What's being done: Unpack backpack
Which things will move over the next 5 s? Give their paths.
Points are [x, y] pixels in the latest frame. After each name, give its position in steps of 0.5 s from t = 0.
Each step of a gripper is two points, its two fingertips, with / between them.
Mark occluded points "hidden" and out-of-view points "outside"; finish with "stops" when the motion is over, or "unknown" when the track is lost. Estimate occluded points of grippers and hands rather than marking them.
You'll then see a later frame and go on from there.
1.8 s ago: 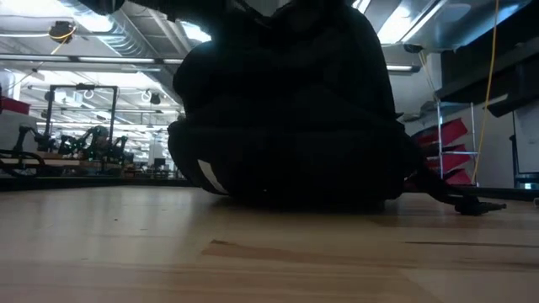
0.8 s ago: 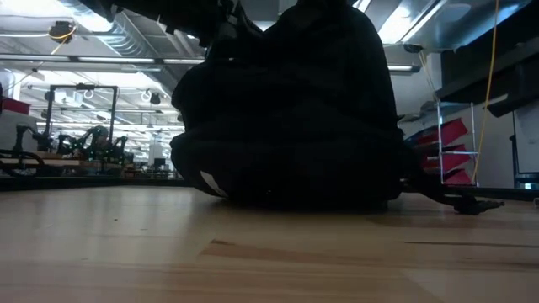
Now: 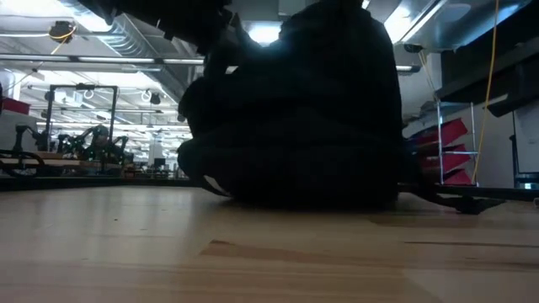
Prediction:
robot's right gripper: outside/[320, 24] outside/[414, 16] outside outside outside outside outside outside outside outside outside

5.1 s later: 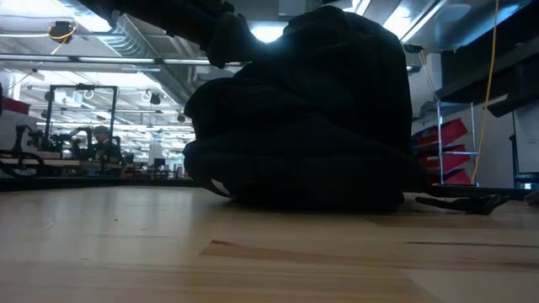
robot's right gripper: outside outside outside outside outside outside [525, 107]/outside [534, 89]/outside outside/[470, 83] outside/[536, 144] outside/[526, 150]

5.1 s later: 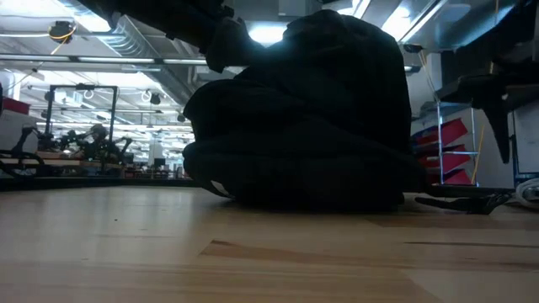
black backpack: [303, 120] [303, 121] [303, 122] [303, 122] [303, 122] [303, 122] [303, 122] [304, 122] [309, 123] [313, 124] [311, 128]
robot's right gripper: outside/[521, 151] outside/[520, 176] outside outside outside outside outside outside/[506, 173] outside/[406, 28] outside [264, 108]/[247, 85]

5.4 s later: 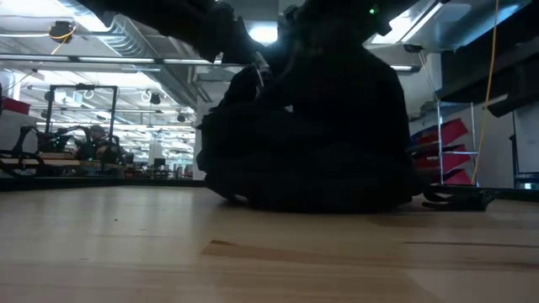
black backpack: [310, 132] [318, 131] [324, 135] [323, 136] [321, 138] stops
robot's left gripper: [278, 57]/[278, 57] [279, 55]/[279, 55] [278, 56]/[278, 56] [278, 57]/[278, 57] [266, 82]/[266, 82] [268, 81]/[268, 79] [281, 18]/outside [187, 100]/[187, 118] [211, 138]/[212, 152] [199, 158]/[199, 163] [206, 157]/[206, 159]
robot's right gripper: [253, 95]/[249, 74] [289, 93]/[286, 72] [309, 124]/[303, 108] [312, 72]/[303, 68] [394, 7]/[382, 12] [430, 52]/[427, 60] outside [255, 45]/[268, 49] [228, 22]/[250, 25] stops

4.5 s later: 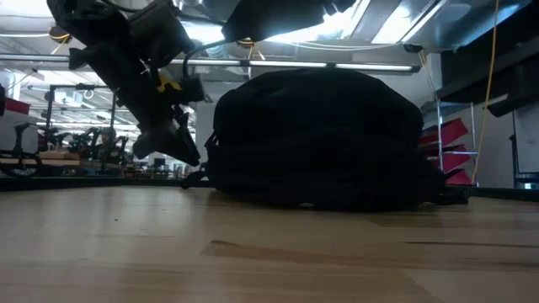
black backpack: [320, 141] [320, 141] [322, 143] [325, 147] [330, 150] [338, 150] [347, 149] [348, 147] [347, 147] [344, 146] [348, 142]
robot's left gripper: [199, 158]/[199, 163] [206, 157]/[206, 159] [208, 165]/[209, 172] [212, 175]/[212, 179] [215, 197]/[215, 200] [214, 196]/[214, 196] [212, 175]/[212, 175] [209, 165]/[209, 165] [213, 152]/[213, 152] [217, 144]/[217, 144] [223, 126]/[223, 126]
robot's right gripper: [227, 21]/[250, 27] [227, 20]/[250, 27] [226, 20]/[250, 27] [226, 20]/[250, 27] [226, 19]/[251, 27] [270, 25]/[282, 26] [271, 17]/[284, 25] [230, 63]/[251, 79] [218, 133]/[242, 138] [217, 140]/[218, 140] [216, 137]/[216, 137]

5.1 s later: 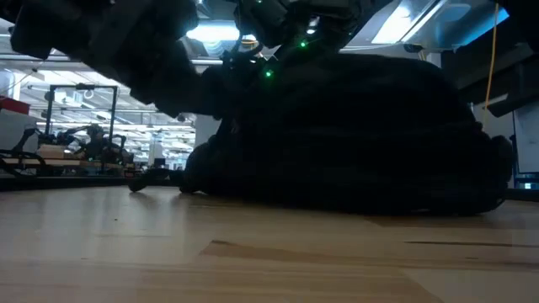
black backpack: [350, 140] [356, 140] [360, 140] [360, 141] [359, 143] [358, 144] [357, 145] [355, 145] [356, 145] [359, 142] [364, 133]
robot's left gripper: [230, 109]/[230, 109] [226, 108]/[226, 107] [229, 97]/[229, 97] [228, 96]/[228, 96] [228, 96]/[228, 95] [220, 120]/[209, 122] [224, 112]/[213, 134] [213, 162]/[196, 188] [214, 182]/[211, 187] [207, 187]/[207, 188] [205, 186]/[205, 186]
robot's right gripper: [218, 137]/[218, 137] [227, 84]/[227, 84] [241, 58]/[243, 57] [226, 101]/[232, 93] [229, 110]/[229, 109] [231, 111]/[231, 111] [232, 111]/[232, 111] [229, 110]/[229, 110] [222, 105]/[222, 105] [241, 86]/[241, 86] outside

